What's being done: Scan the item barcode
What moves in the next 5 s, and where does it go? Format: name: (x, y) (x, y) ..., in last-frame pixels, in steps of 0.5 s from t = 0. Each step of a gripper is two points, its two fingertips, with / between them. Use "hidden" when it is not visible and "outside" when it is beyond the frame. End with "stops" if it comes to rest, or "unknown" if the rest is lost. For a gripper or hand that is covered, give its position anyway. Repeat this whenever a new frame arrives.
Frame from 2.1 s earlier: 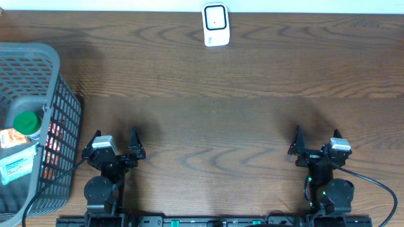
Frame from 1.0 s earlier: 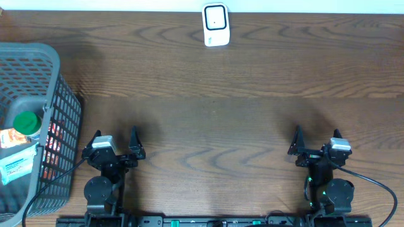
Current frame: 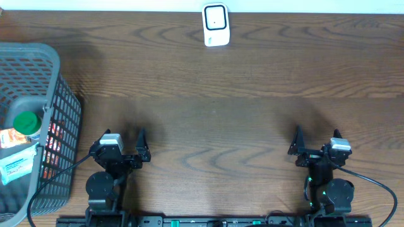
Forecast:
robot's left gripper: (109, 128)/(142, 129) (109, 128)/(142, 129) (118, 126)/(151, 131) (131, 118)/(163, 127) (117, 104)/(153, 112) (10, 104)/(58, 77) outside outside/(9, 93) (12, 131)/(26, 100) (20, 131)/(34, 103) (28, 133)/(39, 110)

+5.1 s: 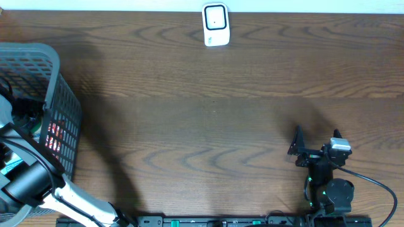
white jar with green lid: (30, 124) (25, 110) (32, 65) (149, 64) (192, 96) (221, 114) (225, 113) stops
robot's left gripper: (28, 132)/(39, 111) (17, 122)/(27, 102) (10, 65)/(23, 41) (149, 66)/(171, 54) (199, 101)/(219, 94) (220, 122)/(242, 110) (192, 83)/(228, 71) outside (3, 175)/(5, 137) (13, 173)/(12, 139) (28, 176)/(28, 146)

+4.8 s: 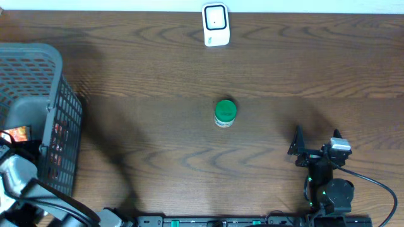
light teal packet: hidden hidden (17, 132) (18, 82) (125, 99) (163, 117) (173, 127) (178, 129) stops
robot's left gripper: (30, 177)/(30, 146) (24, 171)/(24, 149) (17, 147)/(17, 144) (24, 72)/(25, 69) (160, 109)/(164, 108) (155, 123)/(158, 123) (174, 124)/(188, 119) (120, 46)/(153, 40) outside/(9, 73) (19, 143)/(24, 113) (15, 147)/(11, 121)

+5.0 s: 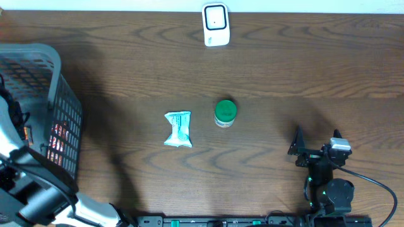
small orange and white pack: (16, 138) hidden hidden hidden hidden hidden hidden hidden hidden (242, 85) hidden
robot's left gripper: (15, 147)/(10, 121) (24, 152)/(21, 129) (21, 152)/(20, 130) (5, 143)/(4, 118) (13, 142)/(13, 118) (23, 144)/(23, 121) (26, 141)/(27, 132) (0, 102)/outside (122, 93)/(131, 84) (244, 97)/(255, 95) (262, 126)/(274, 128)

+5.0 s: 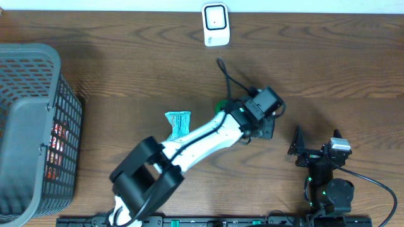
small orange and white pack: hidden (257, 130) (259, 129) (259, 129) (261, 132) (266, 131) (271, 129) (276, 127) stops
robot's left gripper: (262, 126)/(274, 128) (250, 126)/(275, 126) (253, 121)/(255, 121) (246, 115)/(247, 115) (254, 128)/(255, 128) (280, 137)/(281, 137) (240, 96)/(268, 106) (16, 83)/(44, 57) outside/(6, 94) (26, 134)/(50, 115) (38, 144)/(64, 128)

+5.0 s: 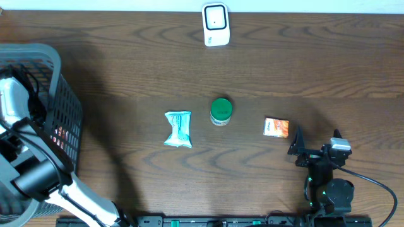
red candy bar: (56, 151) hidden hidden hidden (56, 141) (54, 137) (32, 66) (213, 98) (256, 124) (262, 140) (268, 156)
robot's left gripper: (38, 144)/(64, 128) (58, 145)/(61, 143) (42, 146)/(53, 140) (46, 126)/(63, 120) (40, 121)/(63, 115) (47, 118)/(49, 117) (27, 39)/(30, 39) (227, 80)/(228, 82) (271, 115)/(270, 116) (276, 108)/(270, 122) (275, 50)/(263, 81)

